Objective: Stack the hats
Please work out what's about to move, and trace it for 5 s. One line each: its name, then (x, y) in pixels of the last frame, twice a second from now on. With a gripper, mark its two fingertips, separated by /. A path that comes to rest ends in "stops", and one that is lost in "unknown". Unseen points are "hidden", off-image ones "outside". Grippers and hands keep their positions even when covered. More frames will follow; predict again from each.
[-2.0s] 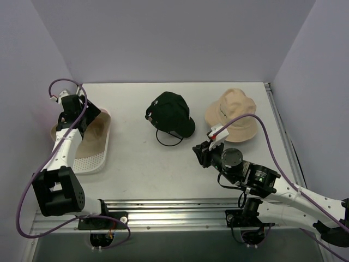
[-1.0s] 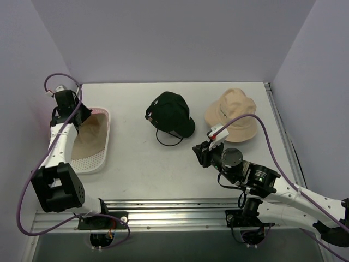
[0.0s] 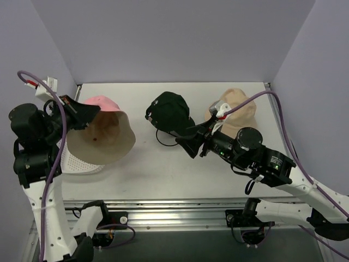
pink bucket hat: (101, 130) (119, 152) (134, 159) (139, 159) (142, 160) (144, 160) (180, 142) (229, 127) (252, 116) (254, 112) (248, 110)
robot's left gripper: (99, 106)/(99, 106) (120, 134)/(120, 134) (136, 144)/(136, 144) (139, 144)/(139, 144) (143, 144)/(143, 144) (144, 142)/(144, 142) (142, 129)/(146, 135) (149, 129)/(165, 134) (154, 134)/(172, 139) (147, 130)/(165, 135) (143, 131)/(161, 136)
robot's right gripper: (176, 138)/(185, 129) (155, 142)/(166, 125) (169, 141)/(174, 127) (171, 146)/(174, 133) (165, 144)/(168, 135) (167, 140)/(167, 139) (191, 126)/(192, 125) (251, 112)/(253, 112) (258, 103)/(261, 103) (262, 99)/(264, 99) (255, 93)/(257, 93)

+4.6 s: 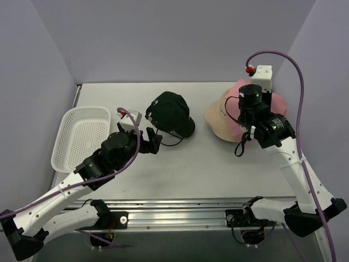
pink bucket hat: (255, 111) (246, 109) (238, 109) (236, 111) (238, 111) (237, 111) (238, 111) (239, 112) stops
robot's left gripper: (143, 131)/(161, 136) (144, 131)/(162, 137) (142, 131)/(160, 136) (155, 121)/(175, 127) (203, 104)/(222, 112) (206, 106)/(221, 108) (205, 109)/(219, 107) (212, 106)/(223, 103) (218, 110)/(218, 110) stops
robot's right gripper: (264, 99)/(266, 99) (251, 91)/(253, 91) (236, 86)/(237, 85) (224, 87)/(237, 84) (275, 93)/(286, 101) (282, 103)/(288, 111) (276, 107)/(282, 114) (276, 108)/(282, 115) (276, 112)/(281, 119) (273, 114)/(277, 121) (268, 115)/(272, 121)

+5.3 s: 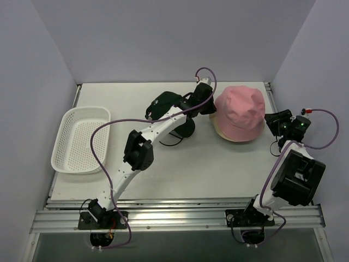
robot's left gripper: (215, 109)/(215, 109) (213, 109)/(213, 109) (208, 103)/(217, 103) (228, 91)/(239, 93) (229, 102)/(239, 105) (229, 103)/(239, 105) stops
robot's right gripper: (265, 116)/(268, 122) (265, 111)/(268, 117) (268, 113)/(270, 119) (256, 115)/(260, 120) (244, 118)/(248, 122) (271, 110)/(276, 115) (267, 109)/(271, 115) (266, 110)/(270, 116) (266, 106)/(269, 111) (262, 107)/(264, 112) (263, 114)/(264, 115)

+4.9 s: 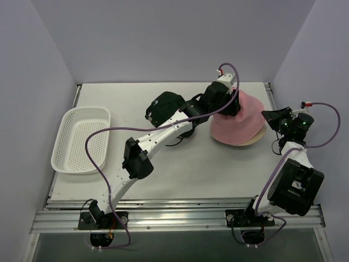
robot's left gripper: (229, 105)/(240, 108) (230, 106)/(240, 109) (230, 106)/(240, 109) (229, 107)/(240, 109) (221, 108)/(232, 110) (204, 106)/(215, 108) (206, 112)/(217, 114) (209, 120)/(219, 122) (204, 124)/(215, 125) (189, 101)/(211, 105) (166, 141)/(184, 152)
robot's right gripper: (263, 112)/(264, 113) (258, 125)/(258, 126) (256, 125)/(257, 126) (255, 125)/(255, 126) (255, 123)/(256, 124) (254, 126)/(255, 129) (262, 121)/(264, 125) (272, 121)/(274, 124) (273, 117)/(276, 121) (252, 98)/(258, 101) (225, 131)/(244, 130)

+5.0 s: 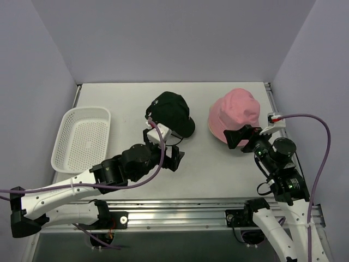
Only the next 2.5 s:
robot's left gripper: (166, 141)/(184, 152) (148, 140)/(165, 151) (136, 140)/(154, 150) (142, 142)/(160, 152) stops
robot's right gripper: (225, 131)/(244, 131) (224, 140)/(243, 138) (221, 141)/(239, 137) stops

